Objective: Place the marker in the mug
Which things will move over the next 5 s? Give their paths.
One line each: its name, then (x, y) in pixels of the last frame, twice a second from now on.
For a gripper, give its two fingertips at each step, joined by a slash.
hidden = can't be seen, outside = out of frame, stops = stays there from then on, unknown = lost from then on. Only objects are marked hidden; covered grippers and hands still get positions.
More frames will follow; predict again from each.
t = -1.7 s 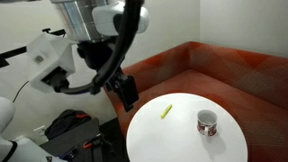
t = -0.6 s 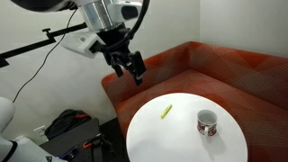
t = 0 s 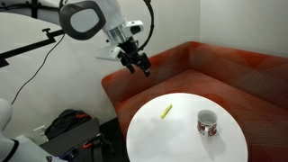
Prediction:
gripper: (148, 75)/(135, 73) (157, 85)/(145, 81) (163, 95)/(150, 91) (167, 102)/(155, 98) (169, 107)/(157, 102) (169, 108)/(157, 103) (169, 111)/(157, 106) (171, 111)/(159, 107) (174, 111)/(163, 106) (176, 110)/(166, 106) (174, 108)/(170, 107)

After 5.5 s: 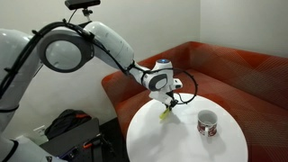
yellow marker: (166, 112) (163, 107) (162, 103) (168, 104) (169, 105) (180, 105) (193, 106) (205, 103) (210, 99) (215, 97) (216, 101)
gripper: (171, 109)/(168, 108) (165, 105)/(162, 104) (168, 102)/(166, 100) (177, 103)/(175, 102) (178, 104)/(176, 102) (198, 108)/(196, 106) (208, 106)/(207, 105) (213, 100)/(214, 98) (215, 95)/(218, 93) (219, 95)/(221, 92) (225, 95)/(227, 92)

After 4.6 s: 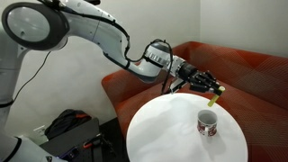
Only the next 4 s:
yellow marker: (216, 96) (216, 102) (215, 107) (210, 111) (208, 113) (208, 116) (210, 120) stops
gripper: (221, 94)/(223, 91) (224, 97)/(227, 94) (218, 105)/(220, 102) (213, 109)/(216, 107) (211, 111)/(213, 109) (211, 111)/(213, 108) (211, 114)/(216, 107) (207, 107)/(215, 95) (208, 100)/(216, 87)

